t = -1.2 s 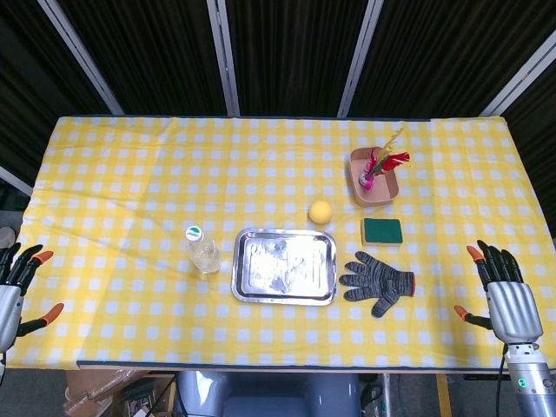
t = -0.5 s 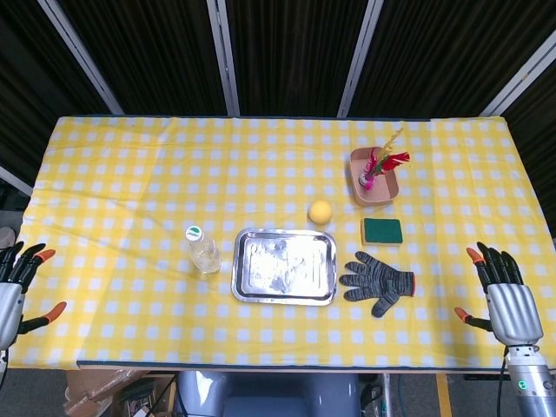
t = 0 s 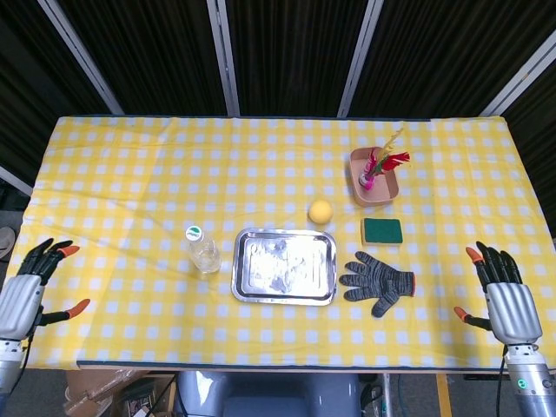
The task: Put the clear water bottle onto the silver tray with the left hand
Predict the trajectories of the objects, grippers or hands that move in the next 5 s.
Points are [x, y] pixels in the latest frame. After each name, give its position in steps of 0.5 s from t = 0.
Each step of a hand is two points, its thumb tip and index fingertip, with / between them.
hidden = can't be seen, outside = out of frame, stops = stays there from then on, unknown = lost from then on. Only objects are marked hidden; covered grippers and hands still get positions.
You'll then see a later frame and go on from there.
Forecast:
clear water bottle: [203, 251] [203, 251] [203, 251] [206, 251] [208, 248] [227, 246] [231, 246] [221, 249] [230, 243] [226, 237] [222, 246]
left robot hand: [89, 301]/[79, 248] [142, 288]/[136, 237] [180, 276]/[174, 227] [212, 271]/[209, 231] [222, 262]/[224, 238] [243, 260]/[247, 240] [248, 263]/[252, 238] [237, 264]/[241, 242] [247, 259]/[252, 236] [245, 253]/[247, 231] [237, 260]/[239, 239]

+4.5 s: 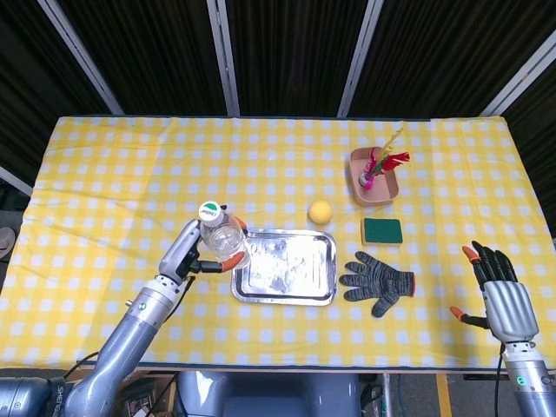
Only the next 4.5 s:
clear water bottle: [225, 237] [222, 247] [243, 257] [244, 266] [228, 257] [239, 245] [273, 249] [279, 254] [282, 258] [281, 259]
left robot hand: [243, 253]/[246, 231] [237, 261]/[239, 239] [259, 271]/[262, 250] [260, 279]/[263, 259] [243, 269]/[246, 251] [254, 258]/[253, 237] [288, 262]/[285, 238] [293, 270]/[290, 238] [290, 279]/[281, 226] [209, 270]/[204, 215]

